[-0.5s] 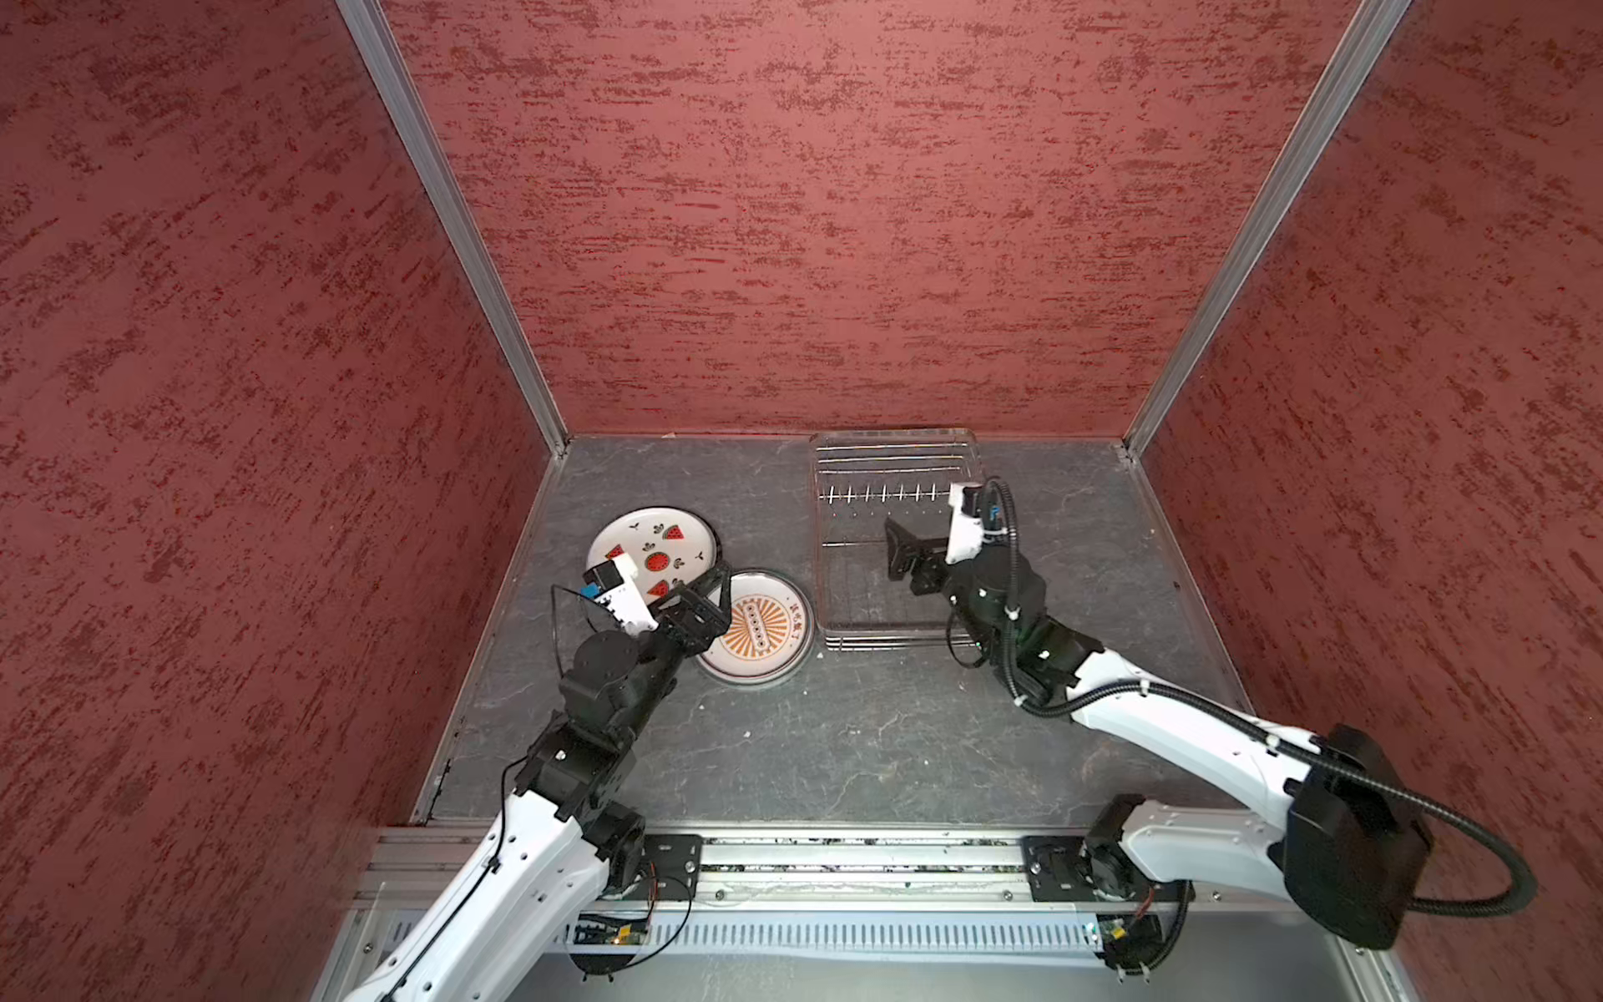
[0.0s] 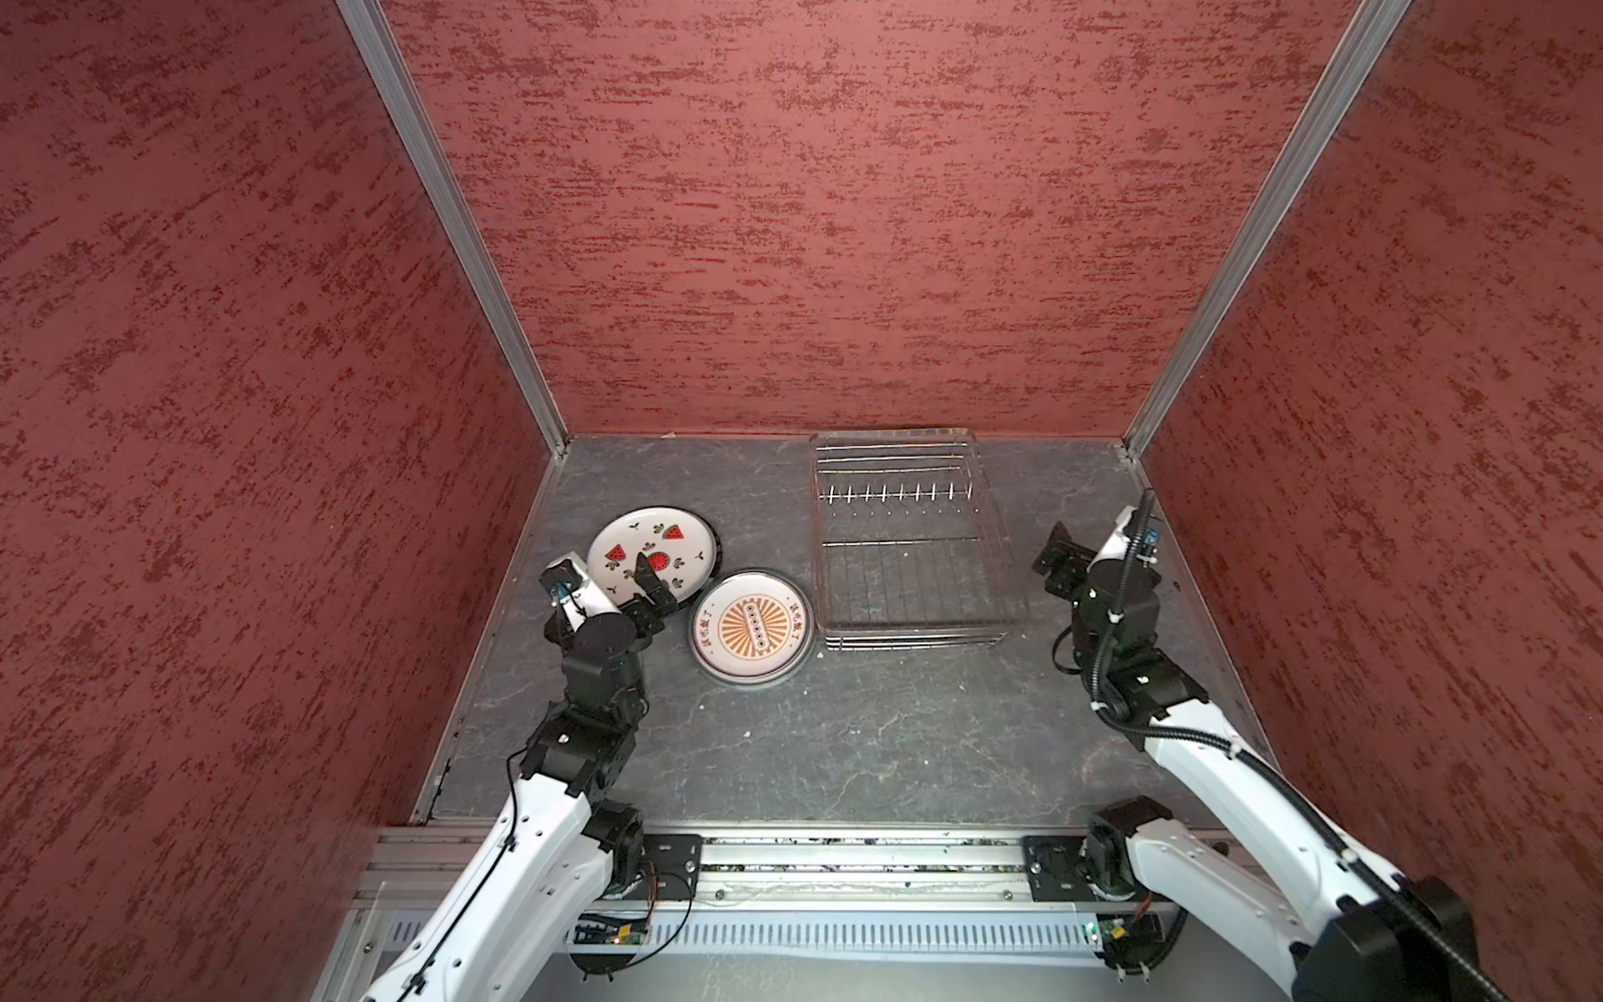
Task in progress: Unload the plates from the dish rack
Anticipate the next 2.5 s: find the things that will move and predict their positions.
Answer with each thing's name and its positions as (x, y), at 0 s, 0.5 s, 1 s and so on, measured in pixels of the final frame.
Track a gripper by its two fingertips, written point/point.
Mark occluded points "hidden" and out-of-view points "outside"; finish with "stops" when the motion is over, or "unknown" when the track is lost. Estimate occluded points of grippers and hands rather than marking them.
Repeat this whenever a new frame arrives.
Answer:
robot's left gripper: (578, 589)/(642, 557) (561, 624)/(624, 595) (570, 606)/(628, 579) (591, 572)/(650, 555) (610, 566)/(668, 555) (614, 561)/(673, 552)
robot's right gripper: (1058, 525)/(1122, 551) (1084, 592)/(1140, 613) (1074, 574)/(1132, 591) (1064, 567)/(1120, 581) (1060, 555)/(1120, 569) (1058, 554)/(1120, 570)

